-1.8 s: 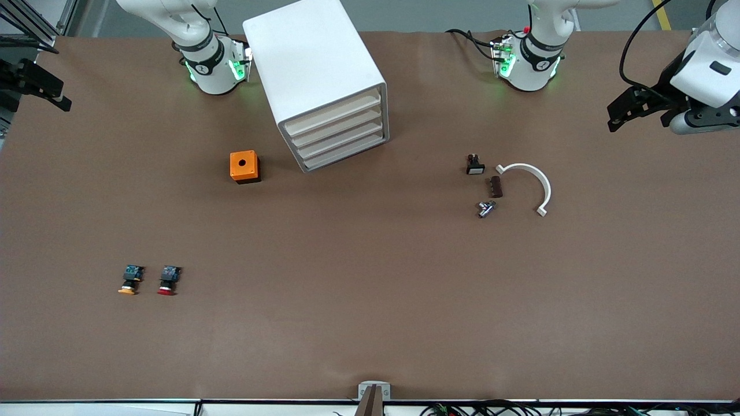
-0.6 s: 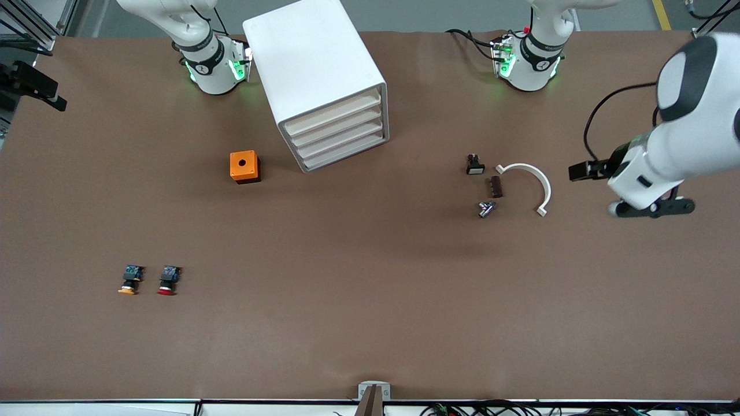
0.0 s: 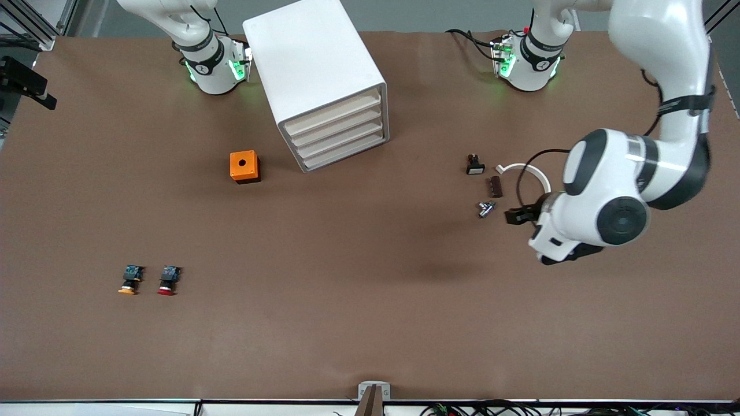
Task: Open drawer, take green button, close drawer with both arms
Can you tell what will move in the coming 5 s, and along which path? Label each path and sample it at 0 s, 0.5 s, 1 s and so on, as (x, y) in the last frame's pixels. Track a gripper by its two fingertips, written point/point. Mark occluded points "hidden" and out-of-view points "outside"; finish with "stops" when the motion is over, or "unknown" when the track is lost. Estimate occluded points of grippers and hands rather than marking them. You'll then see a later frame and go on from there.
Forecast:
white drawer: (326, 106) (326, 106) (326, 106) (326, 106) (326, 106) (326, 106) (326, 106) (336, 128) (347, 153) stops
robot's left gripper: (513, 212)/(549, 202) (444, 212)/(470, 189) (392, 191)/(404, 162) (371, 179)/(371, 153) (356, 159)/(351, 142) (351, 146)/(347, 133) (347, 138)/(345, 132) (355, 159)/(354, 155) (370, 190)/(369, 185) (386, 217)/(381, 194) (430, 250)/(427, 219)
robot's right gripper: (4, 106)/(53, 105) (5, 105)/(50, 104) (3, 107)/(49, 106) outside/(44, 107) outside/(45, 128) (5, 127)/(51, 126) (11, 129)/(58, 126) (13, 120)/(60, 117) (4, 125)/(53, 121) stops

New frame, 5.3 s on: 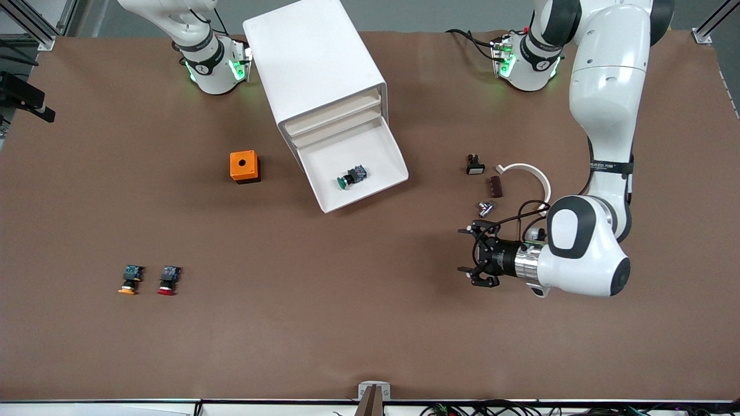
robot's left gripper: (459, 267)/(459, 232) (480, 271)/(487, 236) (500, 266)/(520, 237) (520, 256)/(547, 232) (532, 250)/(565, 231) (530, 249)/(564, 230) stops

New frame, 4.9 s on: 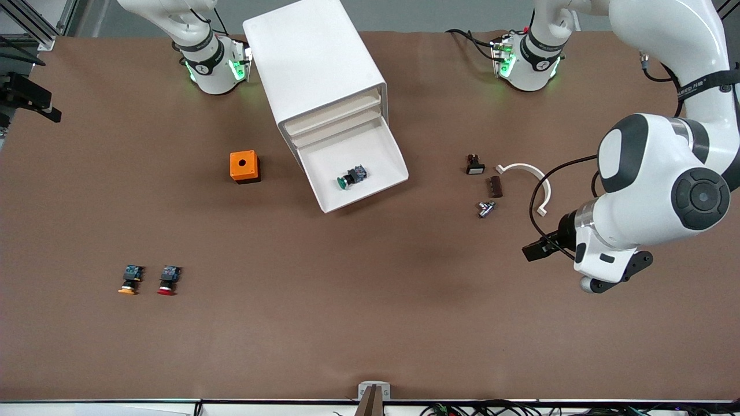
green push button: (351, 177) (351, 177) (351, 177) (351, 177) (351, 177) (351, 177) (351, 177) (351, 177) (351, 179) (338, 190) (261, 232)
robot's left gripper: (527, 252)/(560, 233) (526, 253)/(559, 234) (526, 253)/(559, 235) (526, 253)/(559, 235) (526, 255)/(559, 237) (522, 255)/(555, 237) (513, 252)/(547, 235) (513, 255)/(547, 238) (511, 257)/(545, 240) (498, 254)/(530, 237) (456, 264)/(487, 249)
robot's right gripper: (9, 122)/(58, 118) (11, 140)/(59, 134) (37, 187)/(77, 184) (89, 163)/(124, 178) (224, 122)/(248, 148) (310, 135)/(327, 162) (337, 159)/(350, 186) (345, 168)/(357, 193) (352, 170)/(360, 184) (344, 180)/(350, 192) (256, 222)/(269, 232)

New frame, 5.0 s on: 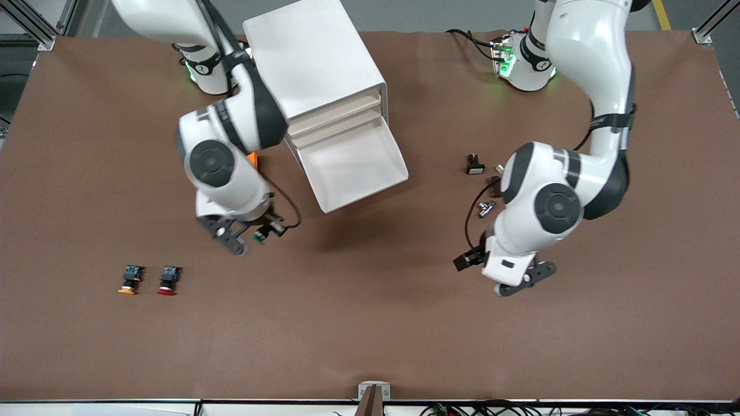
white drawer: (349, 158) (349, 158) (349, 157) (348, 156) (335, 127) (326, 106) stops
green push button: (267, 230) (194, 260) (194, 269) (196, 278) (204, 278) stops
robot's left gripper: (461, 265)/(493, 250) (421, 255)/(449, 237) (387, 236)/(415, 222) (354, 205)/(383, 196) (334, 173)/(361, 162) (325, 159)/(350, 145) (365, 218)/(391, 198) (454, 262)/(483, 241) (533, 246)/(568, 229) (588, 209)/(629, 200) (621, 161)/(667, 157)
robot's right gripper: (265, 219)/(277, 229) (189, 251)/(203, 255) (192, 266)/(205, 268) (190, 273)/(204, 274) (199, 273)/(212, 275) (197, 275)/(215, 277) (171, 275)/(202, 279) (98, 242)/(133, 244) (23, 201)/(66, 204) outside/(35, 180) outside/(32, 148)

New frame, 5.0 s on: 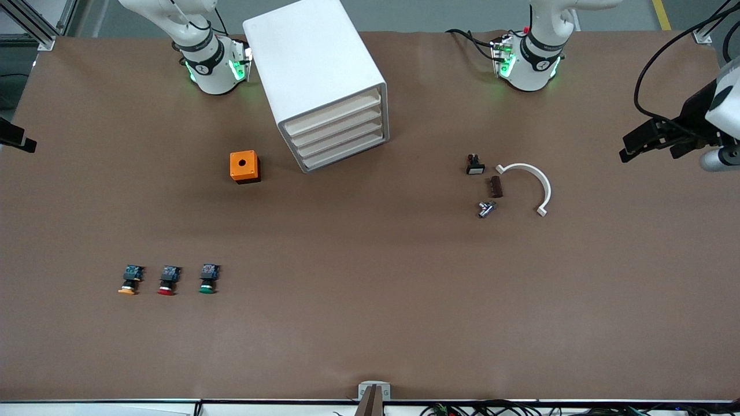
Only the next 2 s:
robot's left gripper: (622, 159)/(669, 155) (624, 147)/(673, 145) (617, 146)/(666, 145) (613, 145)/(662, 144) (633, 132)/(682, 129)
robot's right gripper: outside/(32, 147) outside/(38, 122) outside/(48, 126) outside/(45, 126) outside/(41, 125)

